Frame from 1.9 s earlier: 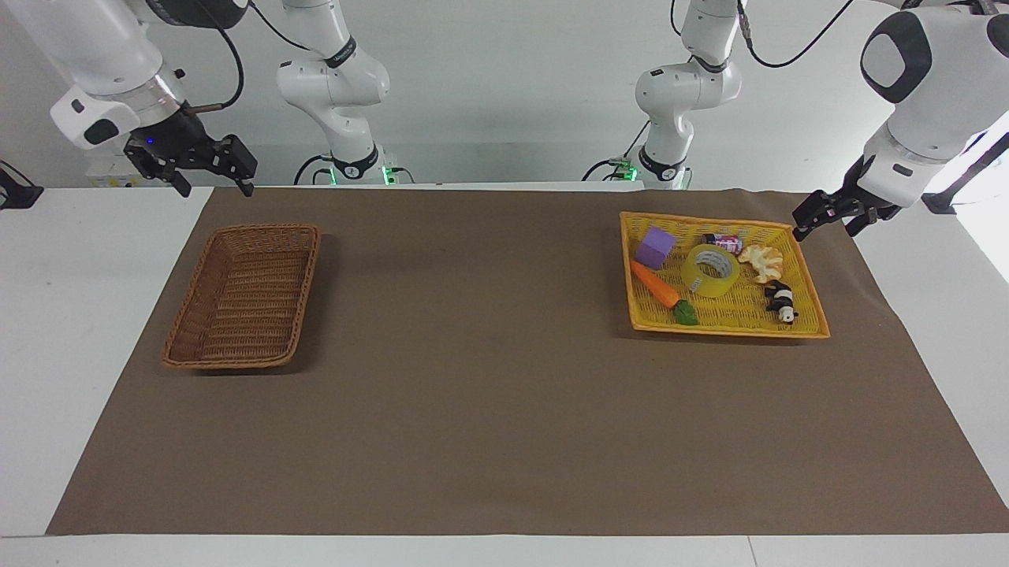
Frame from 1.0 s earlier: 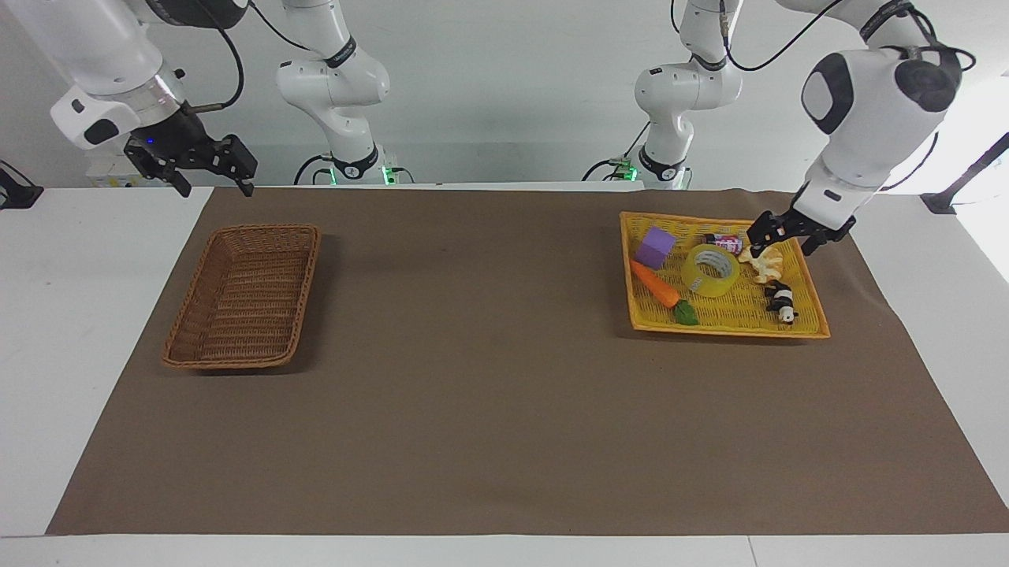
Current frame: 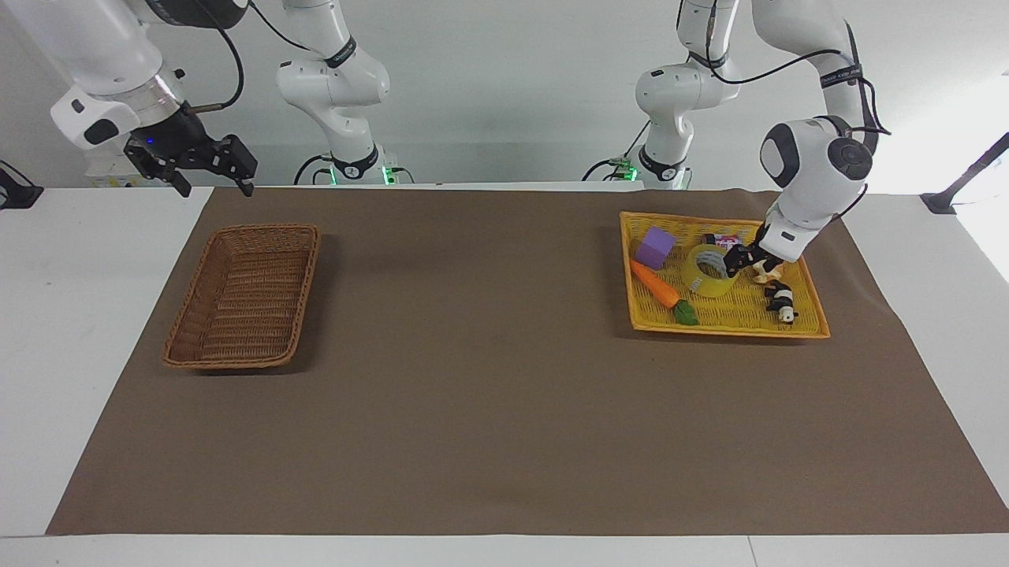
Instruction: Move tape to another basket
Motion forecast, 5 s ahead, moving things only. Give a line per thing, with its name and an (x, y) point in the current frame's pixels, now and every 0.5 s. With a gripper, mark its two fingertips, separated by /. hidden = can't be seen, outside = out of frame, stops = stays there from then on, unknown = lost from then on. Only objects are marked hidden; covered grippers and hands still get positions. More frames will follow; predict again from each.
yellow tape roll: (709, 271) (709, 271) (709, 271) (709, 271) (706, 266) (725, 266) (641, 270) (573, 251) (553, 238) stops
robot's left gripper: (731, 275)/(765, 270) (724, 273)/(756, 268) (713, 268)/(742, 265) (708, 266)/(731, 263) (715, 269)/(723, 268) (738, 270)/(747, 269) (668, 277)/(678, 275) (577, 261)/(587, 260) (568, 243)/(578, 243) stops
robot's right gripper: (190, 192)/(248, 192) (190, 192)/(248, 192) (190, 192)/(248, 192) (190, 192)/(248, 192) (190, 192)/(248, 192) (190, 192)/(248, 192) (190, 192)/(248, 192) (190, 192)/(248, 192) (190, 192)/(248, 192) (190, 192)/(248, 192) (211, 197)/(269, 189)

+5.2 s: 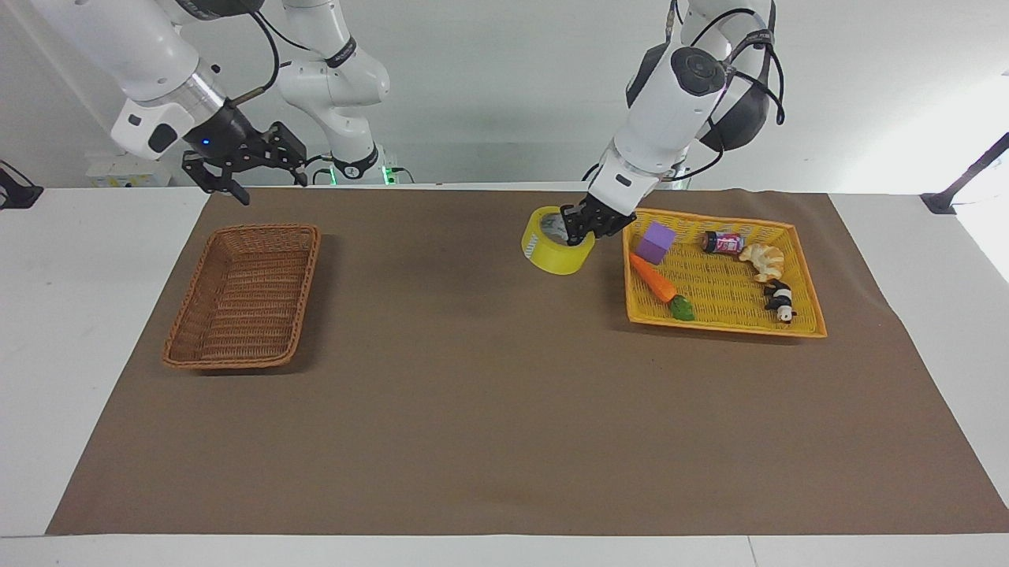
yellow tape roll: (558, 239) (563, 242) (565, 243) (566, 244) (566, 243) (566, 243) (566, 242) (568, 241) (555, 245) (480, 263) (335, 269)
robot's left gripper: (572, 248)/(582, 248) (574, 249)/(584, 248) (580, 251)/(590, 250) (580, 251)/(590, 250) (580, 251)/(590, 250) (580, 250)/(590, 249) (581, 249)/(591, 248) (581, 248)/(591, 247) (582, 234)/(621, 230) (686, 226)/(724, 216) (792, 226)/(834, 220)
robot's right gripper: (251, 200)/(304, 183) (408, 208)/(443, 173) (507, 246)/(534, 214) (528, 257)/(556, 227) (529, 256)/(556, 227) (537, 251)/(560, 220) (542, 250)/(559, 227) (544, 249)/(557, 231) (543, 247)/(555, 230) (466, 272)/(475, 256) (294, 272)/(301, 259)

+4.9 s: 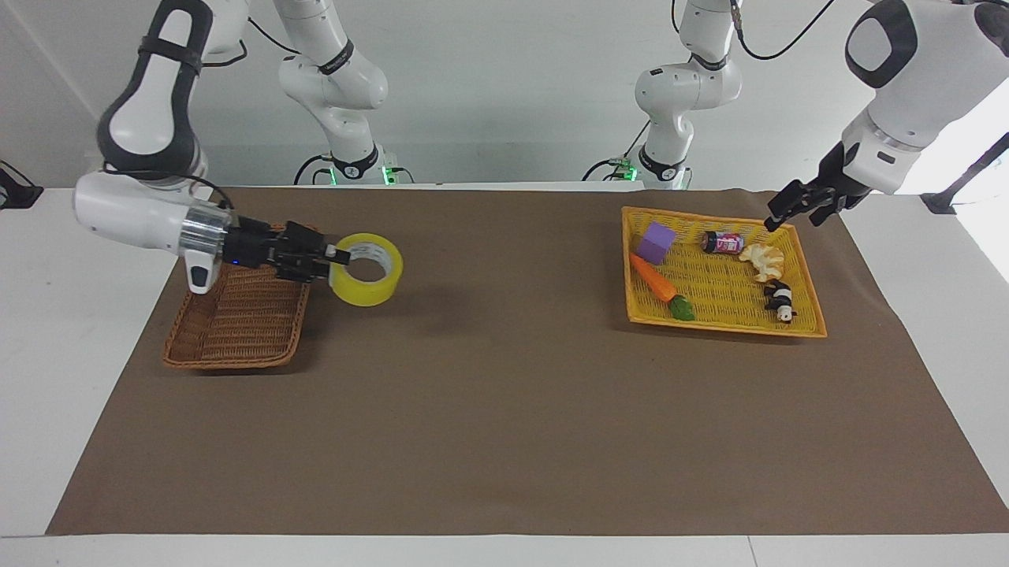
yellow tape roll: (364, 269) (262, 268) (261, 273) (263, 274) (268, 276) (264, 279) (259, 286) stops
robot's left gripper: (769, 228)/(811, 222) (804, 226)/(846, 219) (801, 226)/(845, 219) (799, 235)/(848, 228) (804, 231)/(857, 224) (788, 241)/(841, 236) (781, 230)/(836, 227) stops
robot's right gripper: (348, 274)/(354, 260) (239, 271)/(244, 260) (242, 277)/(250, 267) (243, 277)/(252, 267) (249, 278)/(259, 269) (242, 283)/(256, 270) (221, 291)/(245, 270) (214, 277)/(259, 254) (209, 225)/(264, 216) (191, 210)/(250, 210) (194, 204)/(253, 206)

